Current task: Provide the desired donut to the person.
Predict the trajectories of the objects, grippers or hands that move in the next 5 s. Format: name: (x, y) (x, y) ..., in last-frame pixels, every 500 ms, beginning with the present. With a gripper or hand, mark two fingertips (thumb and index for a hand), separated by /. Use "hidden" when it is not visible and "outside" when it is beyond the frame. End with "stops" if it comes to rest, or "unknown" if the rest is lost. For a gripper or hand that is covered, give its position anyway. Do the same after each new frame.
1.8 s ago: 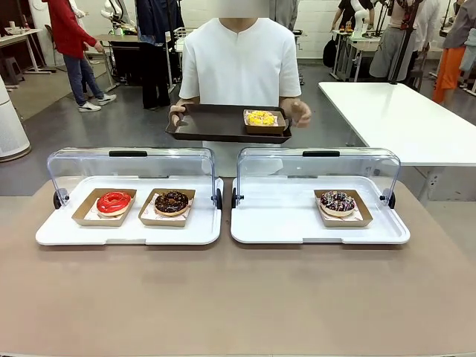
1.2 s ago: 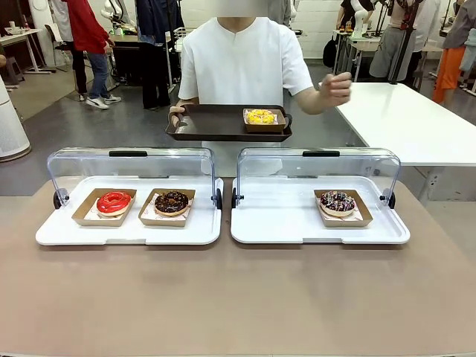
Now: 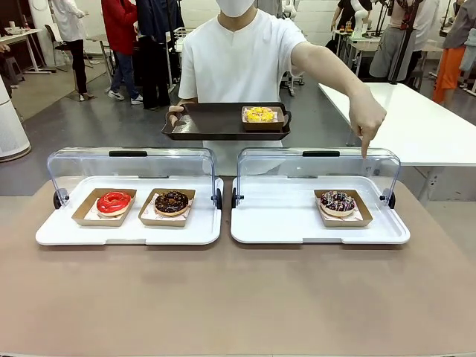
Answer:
human hand on the left: (183, 109)/(175, 124) (175, 109)/(167, 124) (172, 109)/(164, 124) (176, 109)/(168, 124) (182, 109)/(175, 124) stops
human hand on the right: (358, 135)/(364, 158) (354, 133)/(361, 154) (351, 125)/(360, 147) (352, 124)/(359, 147) (355, 122)/(361, 146) (354, 119)/(358, 143) (352, 117)/(356, 141) (350, 116)/(354, 141) (349, 117)/(352, 142) stops
robot's right gripper: outside outside outside outside (457, 139)/outside (423, 173)/(468, 185) (394, 189)/(424, 209) (380, 191)/(401, 216) (379, 191)/(400, 216) (379, 191)/(400, 216) (373, 194)/(389, 220)

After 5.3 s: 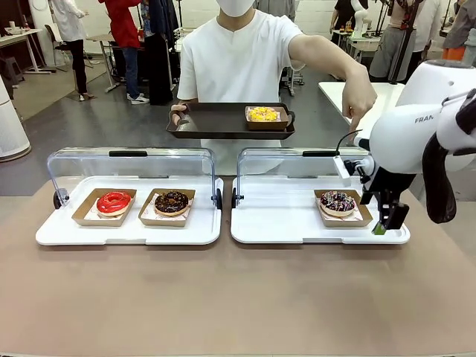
human hand on the right: (346, 117)/(350, 141) (345, 116)/(350, 140) (345, 115)/(350, 139) (345, 115)/(350, 139) (345, 115)/(350, 139) (345, 115)/(350, 139) (345, 115)/(350, 139) (345, 115)/(350, 138) (345, 114)/(350, 138) (339, 113)/(342, 136) (322, 109)/(323, 132)
robot's right gripper: (364, 205)/(378, 233) (363, 216)/(375, 244) (362, 214)/(374, 242) (366, 213)/(376, 238) (359, 208)/(365, 231) (360, 212)/(365, 234) (362, 212)/(368, 234) (362, 216)/(368, 238) (362, 228)/(363, 234) stops

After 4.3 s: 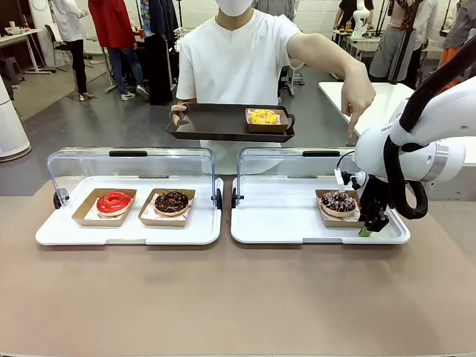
white-drizzled chocolate donut in paper box: (343, 208) (343, 208) (342, 208) (341, 210) (342, 211) (341, 180) (337, 144) (336, 138) stops
yellow donut in paper box: (267, 120) (268, 120) (268, 120) (269, 120) (271, 117) (272, 114) (272, 112) (271, 112) (273, 118) (275, 130) (277, 132)
black serving tray: (231, 123) (231, 123) (231, 123) (233, 122) (235, 119) (235, 116) (234, 115) (234, 115) (231, 121) (232, 134) (233, 136)
human hand on the left: (186, 109)/(177, 124) (186, 109)/(177, 124) (187, 109)/(178, 124) (188, 107)/(179, 123) (188, 105)/(179, 120) (186, 103)/(178, 116) (186, 102)/(177, 115) (184, 102)/(175, 115) (178, 107)/(168, 122) (174, 117)/(163, 133) (174, 118)/(163, 134)
human hand on the right: (345, 114)/(350, 138) (329, 111)/(331, 134) (312, 108)/(312, 130) (295, 108)/(297, 126) (286, 106)/(294, 123) (286, 102)/(295, 120) (286, 100)/(295, 118) (287, 100)/(296, 117) (290, 105)/(300, 122) (295, 114)/(305, 129) (297, 115)/(307, 130)
robot's right gripper: (361, 226)/(364, 236) (362, 231)/(362, 231) (361, 230)/(361, 230) (356, 223)/(356, 224) (369, 226)/(369, 227) (374, 201)/(374, 201) (372, 156)/(372, 157) (369, 149)/(369, 150) stops

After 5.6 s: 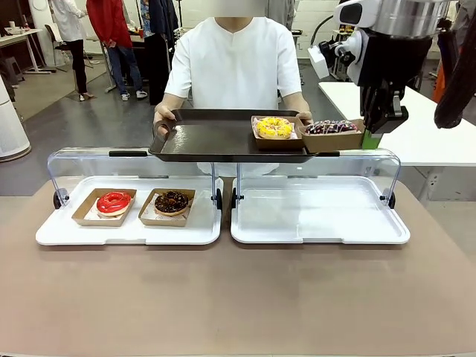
white-drizzled chocolate donut in paper box: (334, 135) (287, 93) (257, 97) (232, 113) (206, 129) (206, 133) (206, 137) (205, 137) (205, 137) (206, 136) (206, 132)
robot's right gripper: (368, 146)/(368, 147) (325, 102)/(326, 103) (256, 102)/(256, 102) (229, 126)/(229, 127) (225, 142)/(225, 142) (226, 150)/(227, 153) (223, 145)/(224, 155) (223, 135)/(225, 156) (223, 128)/(225, 152) (248, 121)/(254, 138) (287, 74)/(311, 94)

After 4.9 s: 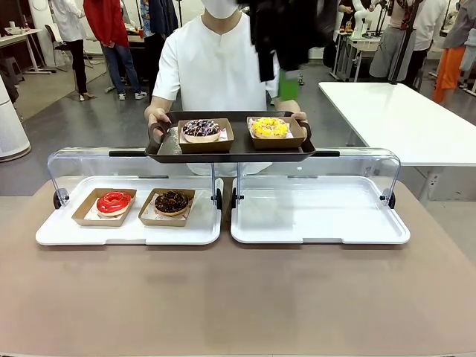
white-drizzled chocolate donut in paper box: (205, 135) (210, 120) (248, 108) (306, 103) (349, 99) (380, 98) (397, 107) (413, 115) (420, 126) (419, 131) (419, 131)
yellow donut in paper box: (275, 132) (276, 120) (302, 105) (336, 95) (356, 89) (367, 87) (378, 95) (389, 103) (395, 112) (395, 117) (395, 117)
black serving tray: (230, 137) (235, 123) (268, 112) (317, 104) (350, 99) (373, 97) (387, 105) (400, 112) (408, 123) (408, 128) (408, 128)
human hand on the left: (170, 121)/(159, 135) (175, 109)/(165, 125) (205, 101)/(202, 114) (263, 100)/(270, 113) (314, 99)/(327, 111) (361, 103)/(371, 111) (383, 113)/(393, 119) (405, 123)/(414, 128) (420, 134)/(426, 141) (421, 140)/(426, 147) (419, 141)/(425, 147)
human hand on the right: (292, 116)/(303, 132) (293, 108)/(303, 122) (308, 95)/(318, 105) (309, 89)/(319, 96) (325, 83)/(328, 89) (344, 80)/(343, 87) (356, 87)/(358, 94) (369, 95)/(373, 101) (378, 104)/(380, 109) stops
robot's right gripper: (272, 79)/(292, 98) (367, 96)/(405, 124) (396, 118)/(418, 147) (398, 117)/(417, 146) (399, 116)/(419, 146) (399, 116)/(419, 146) (399, 116)/(419, 146) (410, 109)/(428, 137) (448, 104)/(467, 126) outside outside

